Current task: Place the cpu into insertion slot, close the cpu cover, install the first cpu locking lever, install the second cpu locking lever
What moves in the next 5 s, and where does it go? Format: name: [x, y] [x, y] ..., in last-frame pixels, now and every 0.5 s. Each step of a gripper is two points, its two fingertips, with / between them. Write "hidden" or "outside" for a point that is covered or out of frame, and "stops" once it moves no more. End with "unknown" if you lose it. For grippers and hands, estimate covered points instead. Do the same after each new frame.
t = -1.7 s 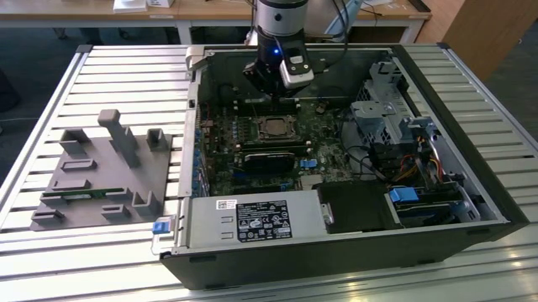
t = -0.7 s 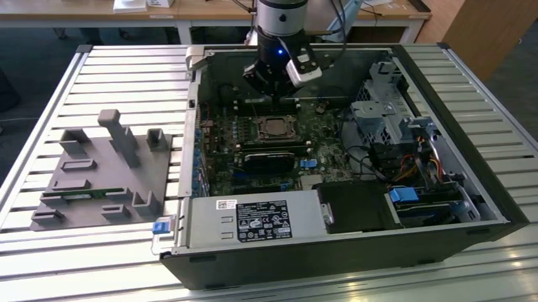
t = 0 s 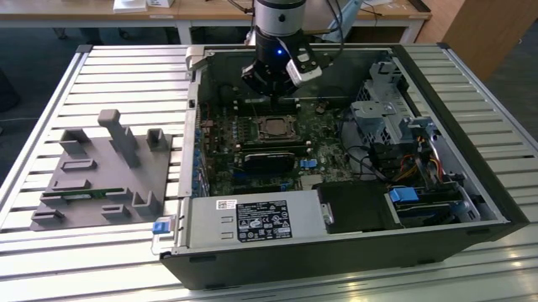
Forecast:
gripper: [273, 113]/[272, 113] [269, 114]/[268, 114] [265, 114]/[265, 114] [260, 114]/[260, 114] [258, 113]/[258, 113] [252, 113]/[252, 113] [249, 113]/[248, 113] [247, 113]/[246, 113] [246, 111]/[246, 111] stops

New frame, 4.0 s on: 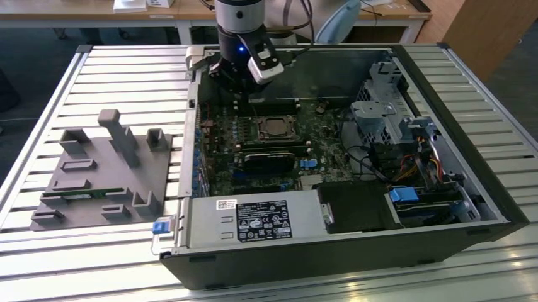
metal CPU locking lever: [254, 108] [254, 108] [254, 108] [254, 108] [254, 108] [259, 107] [269, 109] stops
gripper: [246, 111]/[246, 111] [245, 109]/[245, 109] [245, 108]/[245, 108] [245, 108]/[245, 108] [249, 108]/[249, 108] [255, 107]/[255, 107] [264, 107]/[263, 107] [268, 108]/[267, 108] [268, 107]/[268, 107] [270, 108]/[270, 108] [272, 110]/[272, 110]

